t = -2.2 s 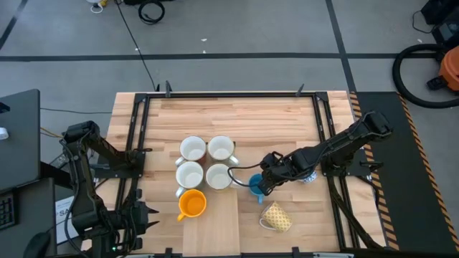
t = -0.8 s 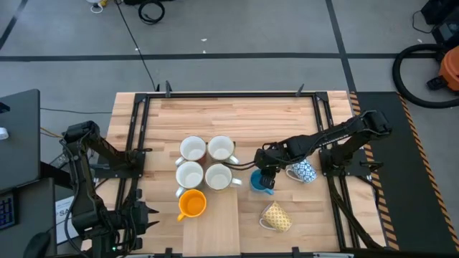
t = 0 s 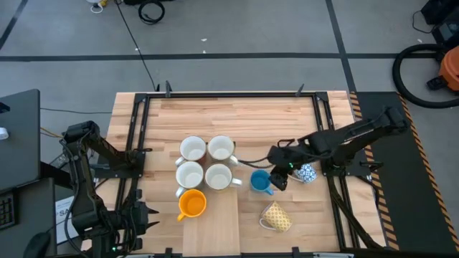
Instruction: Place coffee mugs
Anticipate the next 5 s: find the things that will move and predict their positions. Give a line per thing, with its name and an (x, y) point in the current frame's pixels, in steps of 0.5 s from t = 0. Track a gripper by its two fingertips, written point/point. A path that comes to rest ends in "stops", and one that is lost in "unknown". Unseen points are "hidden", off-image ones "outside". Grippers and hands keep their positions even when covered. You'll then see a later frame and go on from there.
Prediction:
solid blue mug: (260, 182) (260, 182) (261, 183) (262, 183) (263, 183) (265, 187) (263, 191) (259, 200) (255, 208) (250, 211) (245, 215)
robot's left gripper: (158, 214)/(159, 221) (159, 214)/(159, 222) (159, 214)/(159, 222) (159, 214)/(159, 222) (159, 214)/(159, 222) (160, 212)/(161, 220) (165, 182)/(167, 189) (172, 168)/(174, 174) (175, 168)/(178, 174) stops
robot's right gripper: (269, 179)/(271, 175) (270, 187)/(273, 183) (271, 177)/(275, 173) (269, 181)/(273, 177) (270, 182)/(273, 180) (272, 181)/(273, 181) (272, 184)/(272, 184) (265, 193)/(265, 192) (263, 201)/(263, 201) (258, 200)/(258, 200) (258, 200)/(259, 199)

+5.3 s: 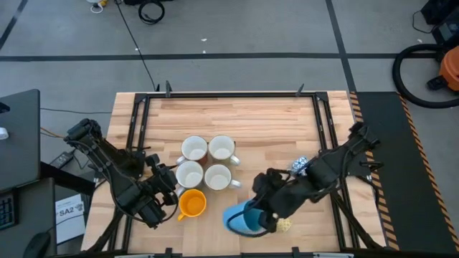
solid blue mug: (242, 217) (236, 213) (229, 209) (228, 208) (227, 207) (226, 206) (225, 205) (224, 205) (223, 205) (221, 206) (219, 208)
robot's right gripper: (251, 205)/(251, 204) (239, 203)/(239, 203) (238, 200)/(239, 199) (239, 199)/(239, 198) (239, 198)/(240, 197) (236, 199)/(237, 198) (235, 198)/(236, 196) (232, 200)/(234, 197) (230, 201)/(233, 197) (229, 202)/(233, 196) (224, 203)/(228, 197)

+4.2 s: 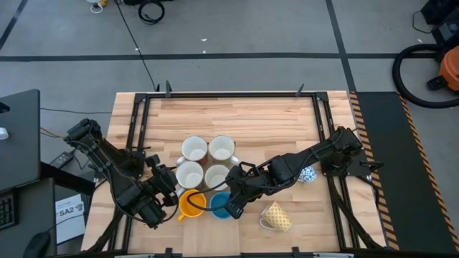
robot's left gripper: (177, 167)/(180, 173) (177, 167)/(180, 173) (177, 167)/(180, 173) (177, 167)/(179, 174) (172, 175)/(174, 182) (164, 187)/(166, 194) (164, 191)/(166, 198) (165, 192)/(166, 199) (167, 195)/(168, 203) stops
robot's right gripper: (230, 201)/(233, 197) (228, 201)/(233, 196) (223, 203)/(227, 197) (226, 201)/(230, 196) (243, 196)/(246, 189) (275, 175)/(277, 168) (275, 168)/(275, 161) (284, 155)/(283, 149) (293, 157)/(292, 152) (298, 164)/(298, 159) (298, 168)/(297, 164)

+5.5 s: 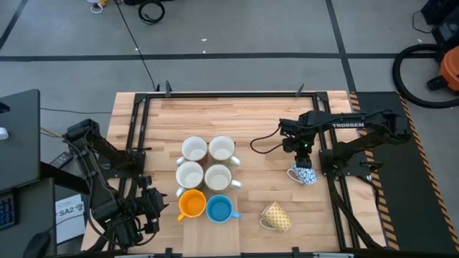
blue and white patterned mug: (303, 173) (307, 174) (311, 174) (314, 174) (313, 174) (305, 170) (297, 165) (289, 167) (281, 179) (274, 185) (270, 182)
robot's right gripper: (298, 168)/(298, 164) (300, 171)/(299, 167) (302, 175)/(301, 170) (304, 178)/(304, 175) (307, 176)/(307, 175) (303, 170)/(302, 169) (293, 166)/(293, 165) (290, 167)/(290, 166) (280, 180)/(280, 179) (280, 196)/(280, 195) (271, 192)/(271, 191)

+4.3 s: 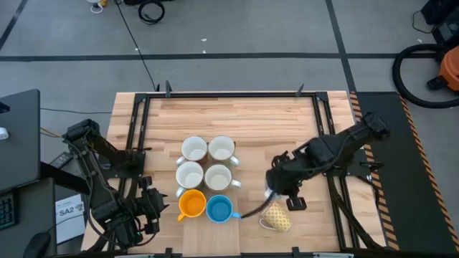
blue and white patterned mug: (276, 186) (272, 183) stops
robot's right gripper: (279, 194)/(279, 194) (274, 193)/(274, 192) (268, 189)/(268, 188) (267, 188)/(267, 187) (268, 188)/(268, 187) (267, 192)/(266, 189) (266, 196)/(265, 189) (268, 195)/(267, 188) (274, 168)/(276, 162) (276, 173)/(278, 167) (275, 175)/(277, 169)

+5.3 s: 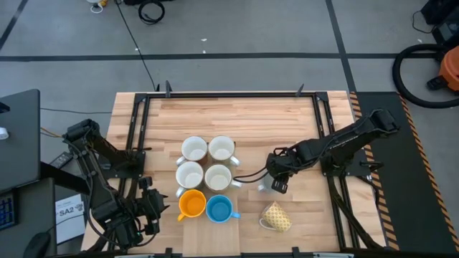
blue and white patterned mug: (270, 183) (273, 185) (275, 186) (276, 186) (274, 187) (273, 188) (274, 191) (275, 204) (273, 208) stops
robot's left gripper: (168, 197)/(169, 205) (165, 200)/(166, 207) (163, 213)/(163, 221) (183, 210)/(181, 220) (212, 185)/(211, 196) (249, 182)/(246, 191) (266, 188)/(263, 196) (268, 189)/(264, 197) (265, 192)/(261, 200) (263, 198)/(259, 206) (263, 199)/(259, 207)
robot's right gripper: (276, 179)/(278, 175) (276, 179)/(276, 178) (278, 180)/(279, 180) (279, 176)/(279, 175) (275, 177)/(275, 177) (275, 178)/(275, 177) (275, 180)/(276, 179) (276, 193)/(277, 193) (272, 195)/(273, 194) stops

